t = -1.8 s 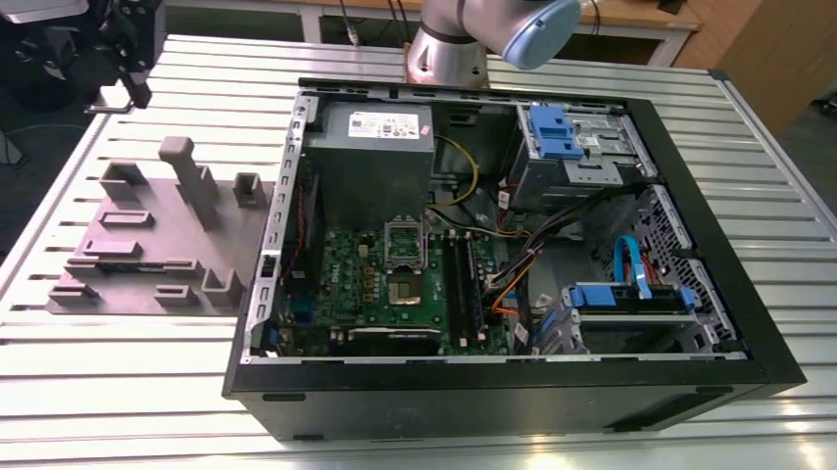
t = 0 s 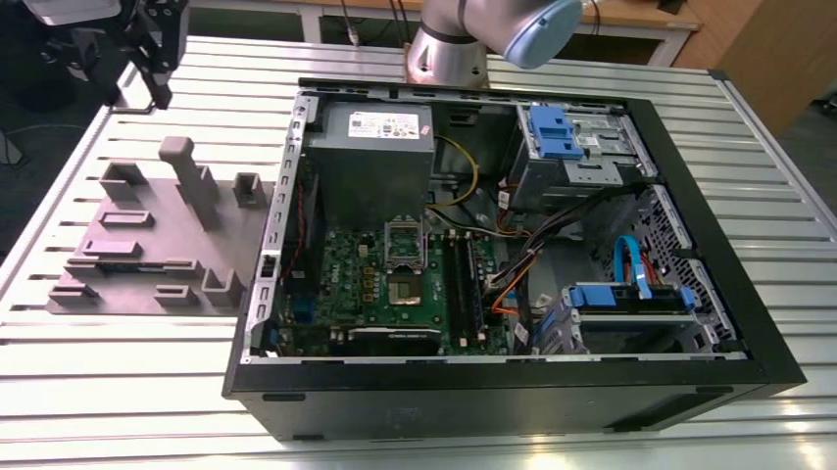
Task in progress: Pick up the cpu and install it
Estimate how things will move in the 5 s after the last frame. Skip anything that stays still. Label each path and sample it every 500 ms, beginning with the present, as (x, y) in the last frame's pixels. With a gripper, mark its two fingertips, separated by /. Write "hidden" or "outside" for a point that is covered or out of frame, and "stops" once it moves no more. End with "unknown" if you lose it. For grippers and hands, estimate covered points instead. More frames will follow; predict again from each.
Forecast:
silver square CPU chip: (133, 101) (139, 101) (145, 101) (150, 101) (156, 102) (161, 102) (166, 103) (172, 103) (181, 104) (189, 104) (200, 105)
gripper: (163, 112)/(118, 110) (168, 112)/(123, 110) (174, 112)/(130, 110) (180, 112)/(136, 110) (185, 112)/(141, 110) (189, 112)/(145, 111) (194, 112)/(150, 111) (198, 112)/(155, 111) (204, 112)/(161, 111) (212, 112)/(169, 111) (229, 113)/(185, 111)

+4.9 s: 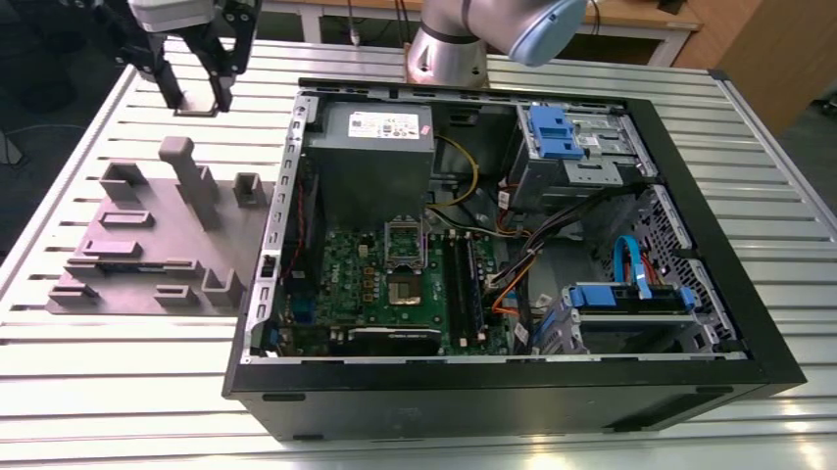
silver square CPU chip: (196, 104) (217, 107) (238, 109) (257, 112) (269, 120) (281, 127) (293, 134) (312, 137) (319, 138) stops
gripper: (224, 113)/(181, 111) (248, 113)/(205, 112) (273, 114)/(231, 113) (278, 122)/(235, 120) (278, 137)/(234, 135) (294, 140)/(250, 139) (318, 142)/(275, 141) (337, 144)/(294, 142) (345, 145)/(302, 144) stops

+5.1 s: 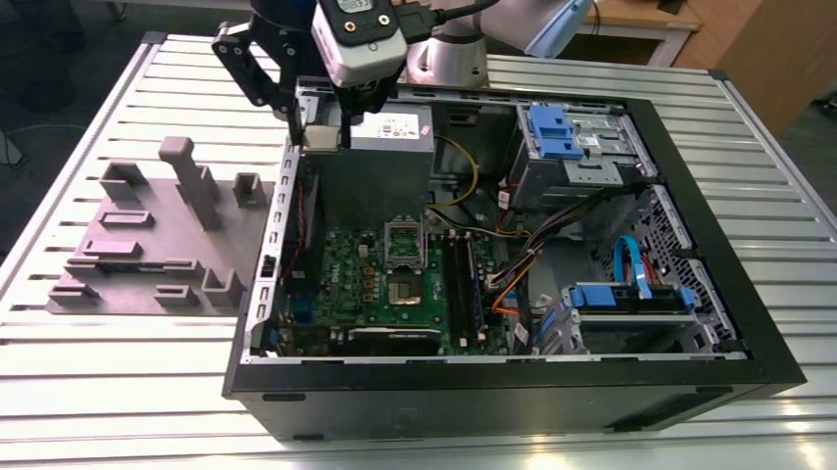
silver square CPU chip: (322, 138) (331, 143) (340, 148) (349, 152) (358, 157) (367, 160) (376, 162) (385, 164) (399, 165) (413, 167) (420, 179)
gripper: (345, 145)/(302, 144) (354, 146)/(311, 144) (360, 155)/(317, 154) (366, 161)/(324, 160) (382, 163)/(340, 161) (384, 166)/(342, 164) (391, 168)/(349, 166) (407, 169)/(366, 167) (423, 170)/(382, 168) (435, 172)/(394, 170) (437, 188)/(396, 185)

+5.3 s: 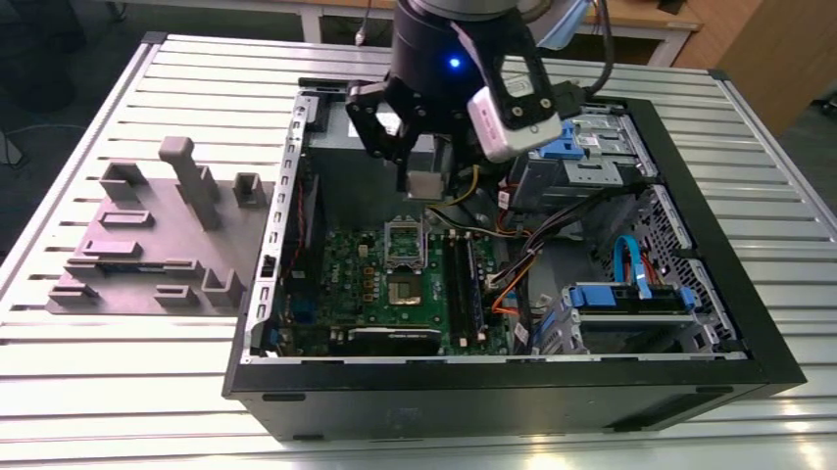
silver square CPU chip: (424, 185) (429, 186) (435, 187) (440, 187) (444, 188) (441, 190) (439, 195) (438, 199) (438, 201) (435, 206) (431, 214)
gripper: (448, 190)/(407, 188) (467, 191)/(426, 189) (467, 191)/(426, 189) (467, 191)/(426, 189) (467, 191)/(426, 189) (463, 193)/(423, 191) (461, 199)/(421, 197) (461, 203)/(421, 200) (460, 205)/(421, 202) (458, 210)/(419, 209) (450, 216)/(412, 216)

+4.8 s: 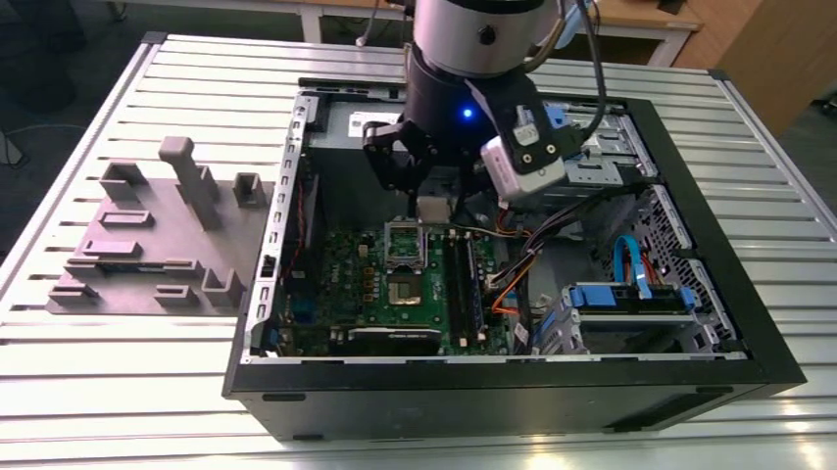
silver square CPU chip: (433, 210) (427, 220) (423, 228) (423, 234) (422, 240) (421, 246) (420, 251) (419, 255) (418, 258) (417, 263) (415, 269)
gripper: (454, 214)/(416, 213) (445, 221)/(408, 220) (445, 234)/(408, 234) (444, 239)/(407, 239) (444, 245)/(407, 244) (443, 250)/(407, 249) (442, 255)/(406, 254) (441, 258)/(406, 257) (440, 260)/(405, 260) (439, 266)/(404, 265) (437, 272)/(403, 272)

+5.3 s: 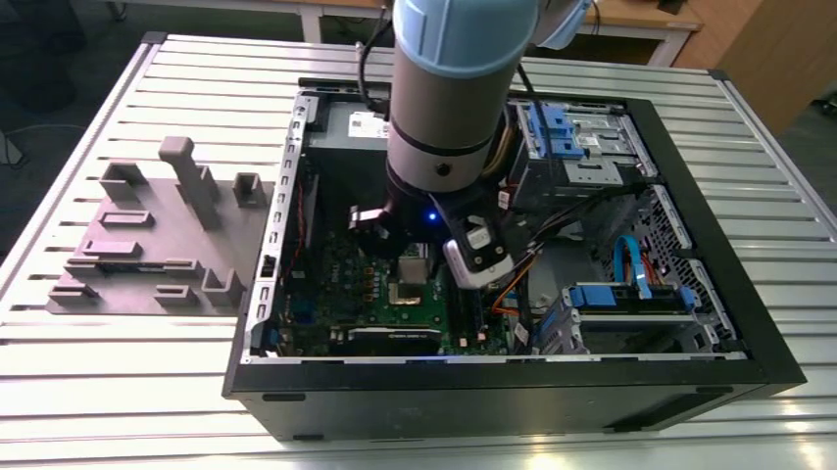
silver square CPU chip: (413, 272) (412, 276) (410, 280) (409, 282) (408, 284) stops
gripper: (434, 275)/(400, 274) (432, 279)/(399, 279) (432, 283)/(399, 283) (431, 286)/(398, 286) (430, 287)/(398, 287) (428, 289)/(396, 289) stops

